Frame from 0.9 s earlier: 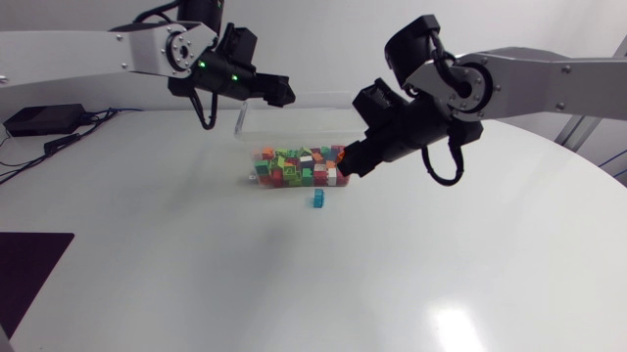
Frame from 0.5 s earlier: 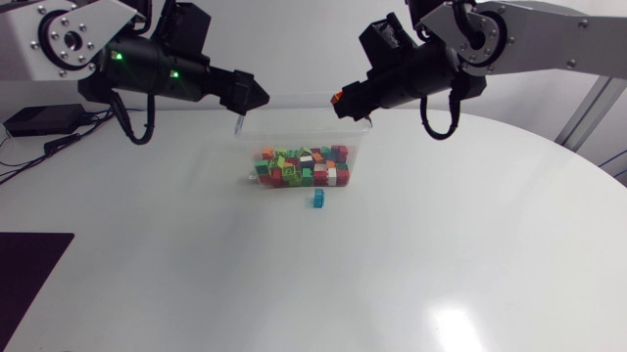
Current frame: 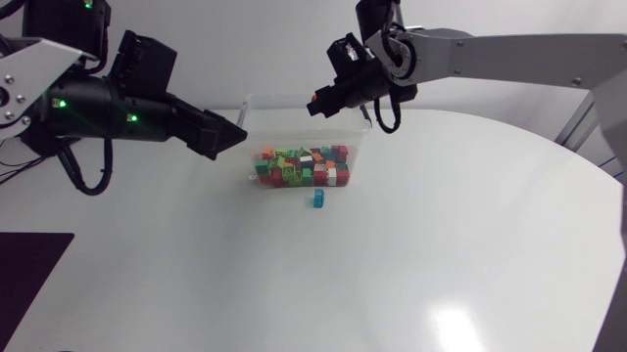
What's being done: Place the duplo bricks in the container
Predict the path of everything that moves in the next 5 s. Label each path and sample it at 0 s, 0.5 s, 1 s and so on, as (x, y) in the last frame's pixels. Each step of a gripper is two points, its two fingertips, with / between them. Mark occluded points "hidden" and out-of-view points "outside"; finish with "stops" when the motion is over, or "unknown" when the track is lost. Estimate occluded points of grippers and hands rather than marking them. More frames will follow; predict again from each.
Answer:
orange duplo brick: (316, 99) (316, 136) (316, 166) (316, 166) hidden hidden hidden hidden hidden (316, 166) (316, 166)
robot's left gripper: (213, 124)/(249, 142) (156, 137)/(196, 153) (125, 154)/(169, 172) (121, 185)/(166, 203) (105, 192)/(153, 209) (89, 201)/(139, 218) (81, 212)/(132, 227) (79, 222)/(129, 233) (79, 206)/(130, 214) (87, 210)/(139, 219) (86, 209)/(140, 221)
robot's right gripper: (315, 113)/(326, 108) (321, 111)/(354, 96) (336, 142)/(382, 132) (320, 202)/(359, 197) (304, 205)/(338, 202) (308, 202)/(334, 202) (315, 202)/(327, 202) (319, 208)/(328, 207) (322, 169)/(333, 169) (321, 117)/(333, 116) (318, 94)/(328, 93)

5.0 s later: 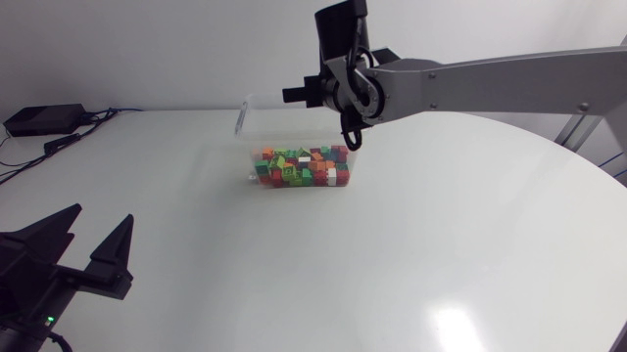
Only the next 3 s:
robot's right gripper: (318, 94)/(328, 93) (305, 102)/(320, 100) (329, 55)/(369, 52) (450, 41)/(504, 37) (519, 100)/(580, 101) (542, 145)/(610, 147) (517, 187)/(578, 187)

